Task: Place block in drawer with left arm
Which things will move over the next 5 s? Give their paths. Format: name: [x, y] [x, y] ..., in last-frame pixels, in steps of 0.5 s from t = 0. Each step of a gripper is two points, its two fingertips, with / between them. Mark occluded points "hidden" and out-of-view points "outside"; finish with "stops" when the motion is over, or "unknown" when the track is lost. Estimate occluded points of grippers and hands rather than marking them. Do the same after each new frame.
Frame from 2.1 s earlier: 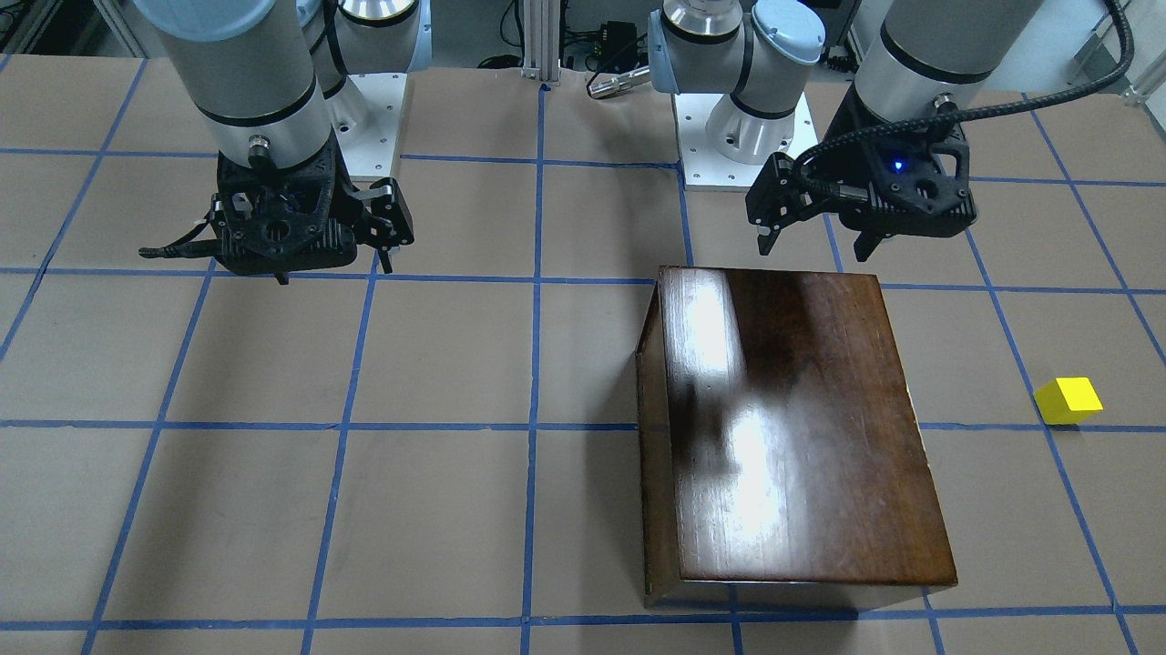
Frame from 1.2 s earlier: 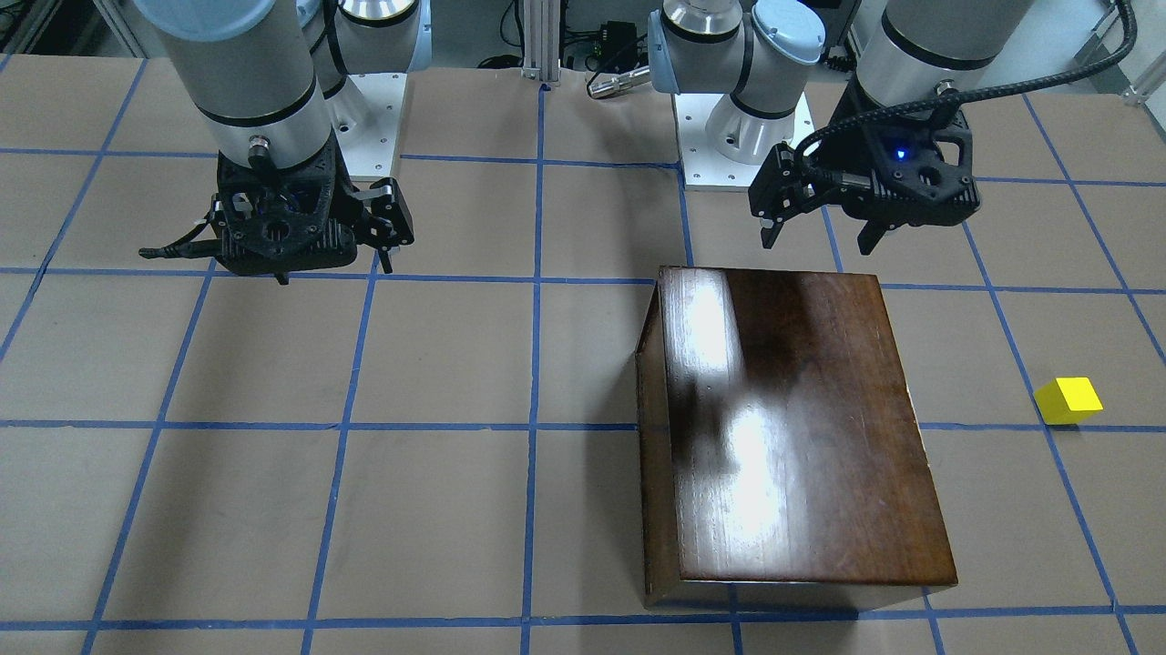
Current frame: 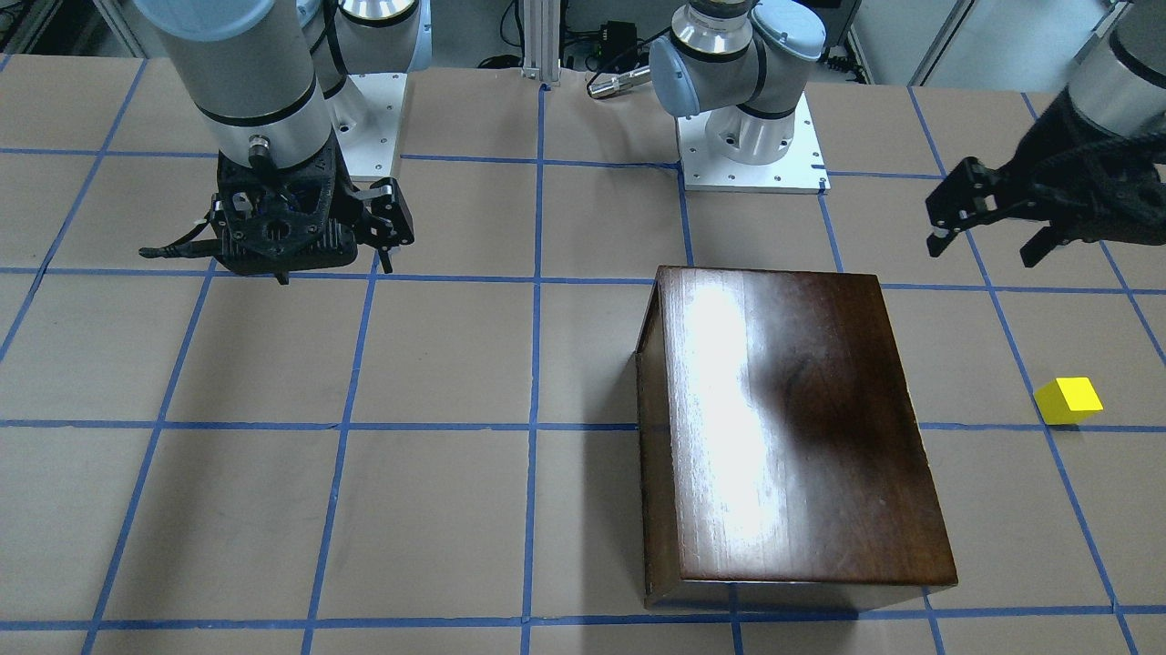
wooden drawer with metal handle: hidden hidden hidden hidden hidden hidden hidden [815, 437] [842, 437] [874, 437] [906, 437]
robot's left gripper: [1012, 261]/[926, 251] [1058, 287]/[990, 285] [1018, 345]/[962, 337] [980, 395]/[933, 380] [959, 418]/[915, 397] [945, 428]/[903, 407] [935, 443]/[894, 422] [944, 444]/[902, 423] [969, 435]/[928, 417] [995, 428]/[955, 411] [1029, 415]/[988, 399]

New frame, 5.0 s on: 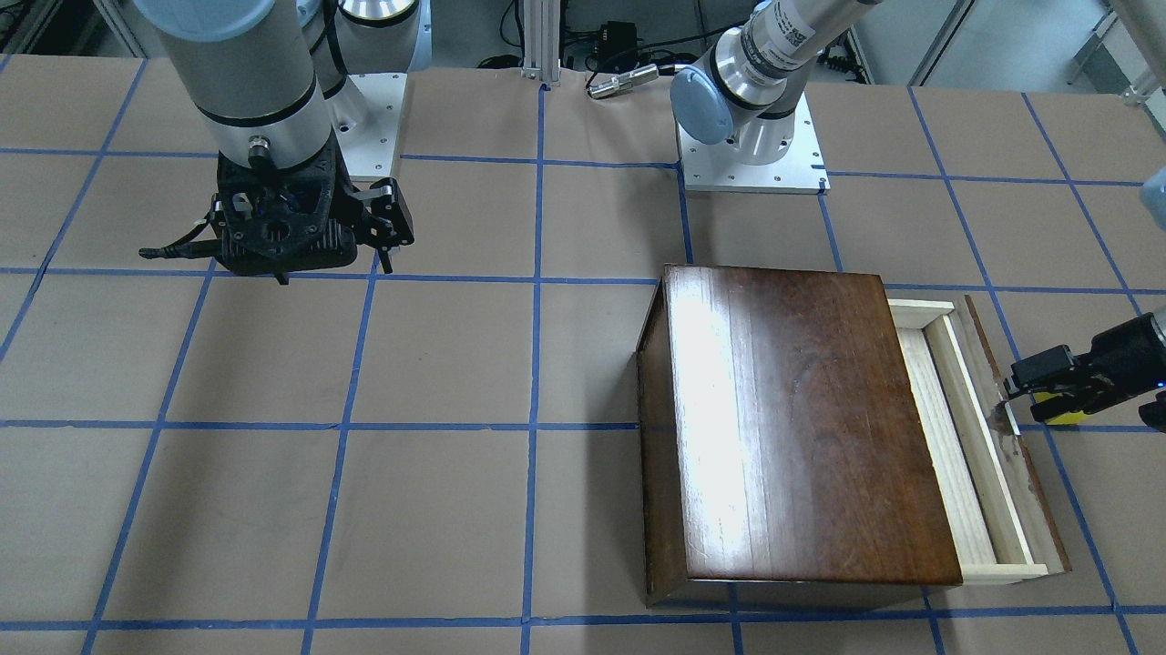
robot's left gripper: [1028, 416]/[988, 400] [1045, 408]/[1002, 392] [1081, 367]/[1029, 350] [1105, 263]/[1045, 248] [1052, 219]/[985, 212] [913, 240]/[832, 244] [854, 250]/[769, 254] [853, 247]/[767, 250] [899, 244]/[810, 240] [1041, 234]/[950, 221] [1160, 231]/[1074, 201]

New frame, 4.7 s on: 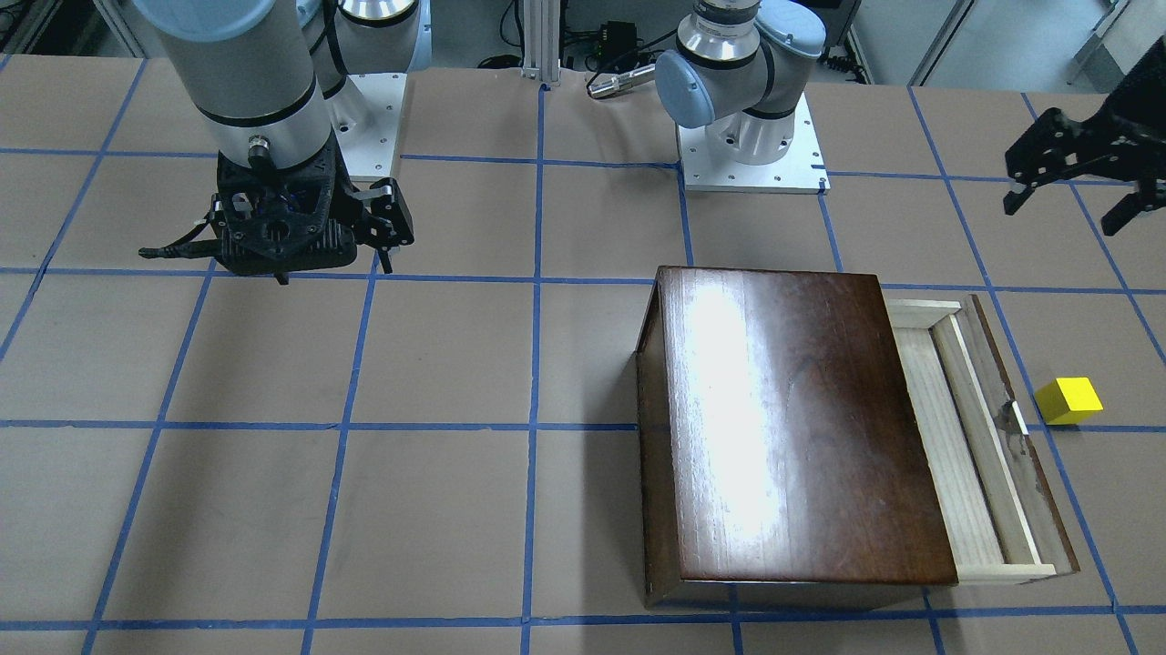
robot's left gripper: [1099, 231]/[1009, 211] outside/[1104, 204] outside/[1145, 241] outside/[1138, 301] [1131, 393]/[1097, 334] [1100, 411]/[1073, 353] [1085, 419]/[1059, 362] [1078, 425]/[1054, 368] [1073, 424]/[1053, 374] [1067, 418]/[1055, 385] [1068, 418]/[1055, 386]

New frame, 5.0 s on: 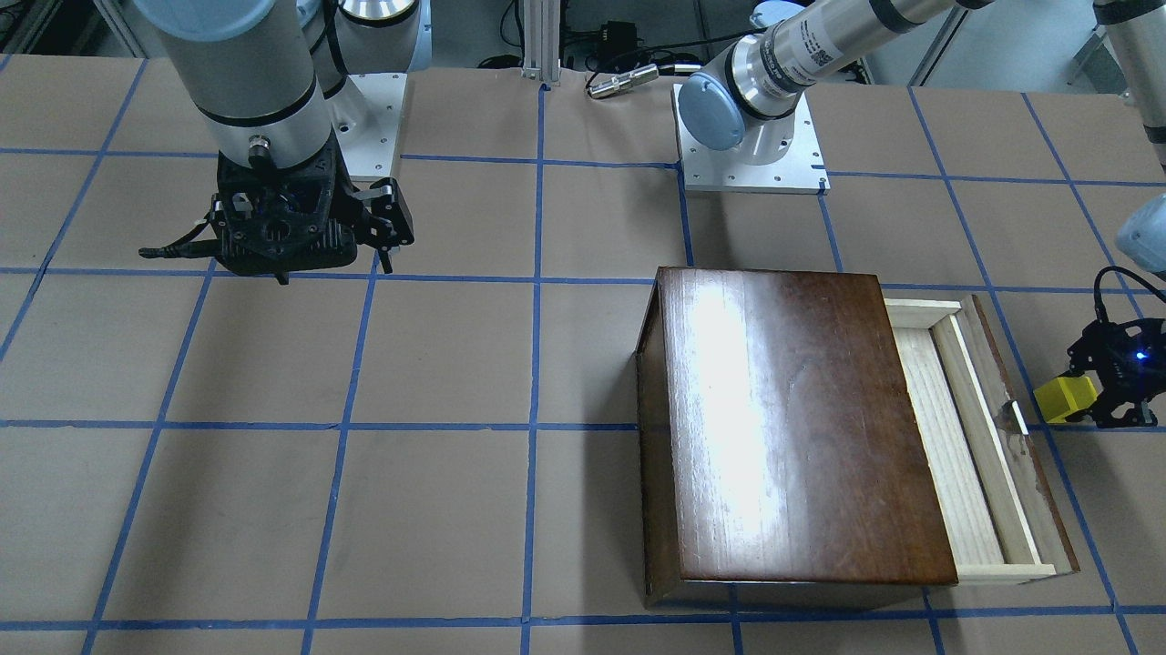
yellow block: [1068, 398] [1068, 398] [1069, 398] [1083, 385] [1101, 367] [1118, 350] [1025, 378] [976, 398] [958, 413] [947, 426] [946, 428]
robot's left gripper: [1068, 418]/[1055, 386] [1068, 419]/[1056, 386] [1069, 419]/[1056, 386] [1094, 414]/[1079, 380] [1145, 389]/[1125, 352] [1127, 374]/[1103, 335] [1029, 403]/[1010, 361] [978, 424]/[963, 383] [941, 447]/[927, 407] [948, 459]/[926, 401] [980, 402]/[945, 329]

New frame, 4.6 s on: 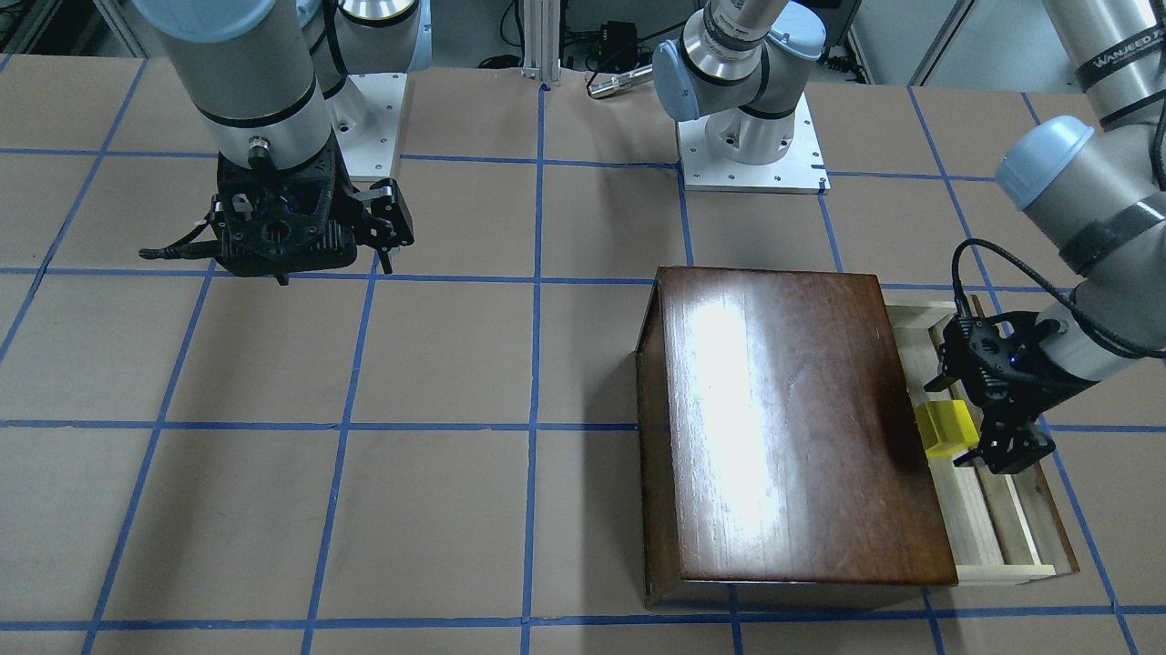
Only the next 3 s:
robot's left gripper: [953, 458]/[929, 394] [983, 385]/[946, 312] [935, 305]/[877, 238] [866, 283]/[781, 246] [818, 269]/[728, 259] [814, 259]/[725, 253] [814, 255]/[724, 248]

